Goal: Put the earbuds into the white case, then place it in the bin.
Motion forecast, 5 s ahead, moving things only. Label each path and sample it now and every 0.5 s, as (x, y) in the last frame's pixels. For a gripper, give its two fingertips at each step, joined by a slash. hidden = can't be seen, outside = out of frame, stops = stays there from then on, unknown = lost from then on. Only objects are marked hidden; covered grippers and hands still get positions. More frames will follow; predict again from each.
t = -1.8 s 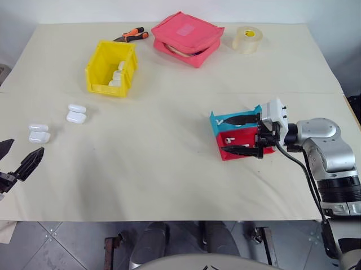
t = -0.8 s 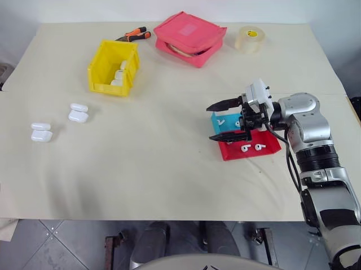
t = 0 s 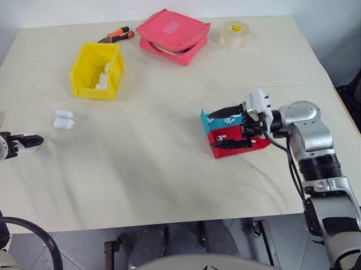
white earbud charging case: (25, 142) (28, 142) (30, 141) (54, 118) (121, 86) (183, 107) (205, 139) (206, 140) (205, 140) (203, 142) (201, 145)
white earbud: (235, 145) (236, 145) (236, 145) (237, 145) (240, 145) (242, 145) (245, 146) (247, 147) stops
white earbud: (236, 115) (237, 115) (237, 115) (236, 115) hidden (242, 116) (245, 117) (248, 117) stops
left gripper: (38, 138)/(44, 140) (39, 140)/(45, 141) (40, 139)/(46, 141) (59, 115)/(69, 121) (121, 79)/(135, 96) (186, 97)/(193, 120) (210, 127)/(213, 151) (209, 129)/(214, 152) (209, 128)/(214, 152) (207, 131)/(212, 155) (205, 133)/(209, 157)
right gripper: (207, 117)/(209, 145) (208, 117)/(210, 145) (209, 116)/(211, 144) (215, 116)/(216, 143) (227, 120)/(226, 148) (242, 128)/(236, 156) (257, 134)/(245, 161) (262, 138)/(250, 161) (266, 141)/(254, 162) (266, 144)/(258, 162) (266, 147)/(261, 162)

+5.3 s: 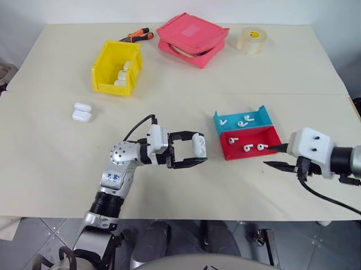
white earbud: (248, 147) (248, 147) (249, 147) (249, 148) (248, 146) (245, 141) (235, 129) (210, 132) (199, 130) (200, 131) (204, 133)
right gripper: (266, 148)/(263, 162) (252, 142)/(253, 154) (241, 141)/(246, 152) (240, 143)/(247, 152) (240, 141)/(246, 151) (240, 139)/(243, 146) (231, 124)/(231, 133) (209, 127)/(205, 135) (199, 124)/(194, 133) (200, 125)/(195, 133) (205, 127)/(200, 135)

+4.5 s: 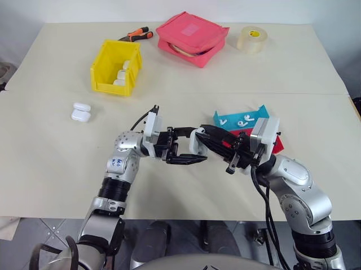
white earbud charging case: (199, 143) (202, 143) (200, 141) (197, 137) (198, 136) (199, 136) (197, 132) (190, 123) (187, 124) (182, 129) (182, 130)
white earbud: (200, 131) (204, 133) (204, 133) (201, 132) (202, 132) (203, 131) (200, 128) (194, 118) (190, 119) (185, 123) (184, 125)
left gripper: (203, 131)/(208, 158) (206, 132)/(211, 159) (205, 129)/(209, 155) (201, 126)/(206, 152) (204, 125)/(207, 151) (208, 124)/(209, 149) (204, 121)/(206, 145) (197, 112)/(200, 135) (194, 112)/(198, 136) (188, 117)/(193, 140) (187, 118)/(193, 141)
right gripper: (200, 125)/(195, 133) (205, 127)/(200, 135) (203, 128)/(200, 137) (199, 126)/(197, 136) (199, 122)/(195, 137) (215, 112)/(205, 135) (252, 112)/(238, 132) (288, 151)/(273, 165) (275, 133)/(264, 148) (247, 113)/(242, 122) (246, 114)/(243, 118)

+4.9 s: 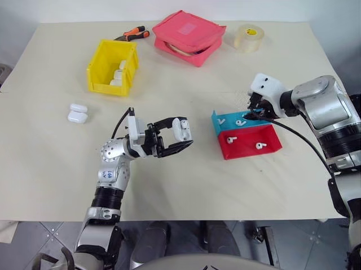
white earbud charging case: (182, 130) (181, 131) (184, 131) (187, 131) (191, 129) (200, 127) (202, 127) (201, 128) (201, 130) (199, 130) (198, 132)
white earbud: (184, 124) (184, 125) (187, 125) (190, 125) (194, 124) (202, 122) (205, 122) (204, 124) (204, 125) stops
white earbud: (246, 117) (246, 117) (240, 116) (234, 115) (221, 119) (209, 120) (202, 125) (202, 129) (202, 133) (201, 135) (200, 136)
left gripper: (187, 118)/(193, 141) (186, 119)/(193, 142) (189, 119)/(196, 142) (192, 119)/(198, 142) (197, 118)/(202, 141) (207, 116)/(210, 140) (211, 115)/(212, 141) (210, 117)/(211, 142) (209, 119)/(210, 144) (207, 120)/(208, 144) (205, 121)/(206, 145)
right gripper: (246, 114)/(243, 118) (246, 113)/(243, 120) (239, 112)/(236, 119) (233, 111)/(230, 118) (220, 115)/(217, 123) (208, 116)/(204, 124) (203, 120)/(198, 128) (203, 125)/(198, 132) (203, 129)/(198, 137) (202, 131)/(197, 139) (200, 132)/(195, 140)

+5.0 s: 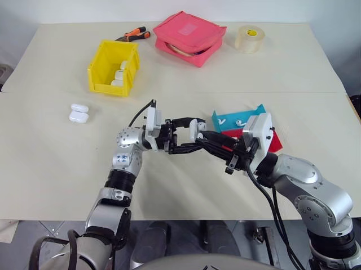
white earbud charging case: (198, 132) (198, 130) (196, 128) (195, 125) (206, 125) (206, 129) (198, 118) (200, 124) (198, 123) (196, 122) (193, 118)
white earbud: (201, 127) (201, 126) (200, 124) (198, 122) (207, 121) (207, 124) (201, 115) (202, 120) (200, 120) (199, 119) hidden
white earbud: (200, 136) (199, 135) (199, 134) (195, 131) hidden hidden (201, 124) (202, 129) (201, 129) (199, 128) hidden
left gripper: (205, 121)/(206, 145) (205, 120)/(206, 144) (204, 118)/(205, 142) (201, 116)/(203, 138) (211, 116)/(212, 138) (209, 117)/(211, 141) (203, 109)/(206, 131) (205, 114)/(208, 137) (203, 114)/(205, 136) (201, 113)/(203, 135) (197, 108)/(199, 130)
right gripper: (200, 132)/(195, 140) (204, 130)/(197, 142) (210, 128)/(200, 144) (234, 126)/(226, 137) (200, 125)/(198, 129) (208, 112)/(206, 115) (225, 107)/(223, 111) (193, 116)/(191, 119) (190, 114)/(189, 117) (187, 113)/(186, 115) (189, 120)/(187, 124)

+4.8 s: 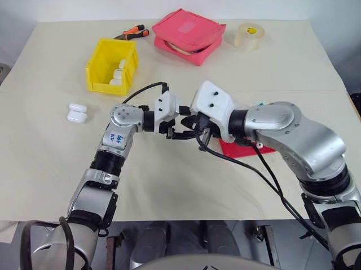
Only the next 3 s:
white earbud charging case: (195, 121) (189, 113) (183, 105) (173, 97) (127, 77) (108, 69) (110, 72)
left gripper: (200, 111)/(201, 134) (193, 104)/(196, 125) (186, 96)/(191, 117) (173, 88)/(181, 108) (121, 71)/(138, 83) (98, 59)/(121, 66) (95, 52)/(120, 62)
right gripper: (182, 120)/(180, 123) (199, 121)/(196, 125) (215, 121)/(211, 128) (233, 121)/(226, 135) (246, 111)/(234, 139) (247, 104)/(235, 133) (246, 102)/(235, 130)

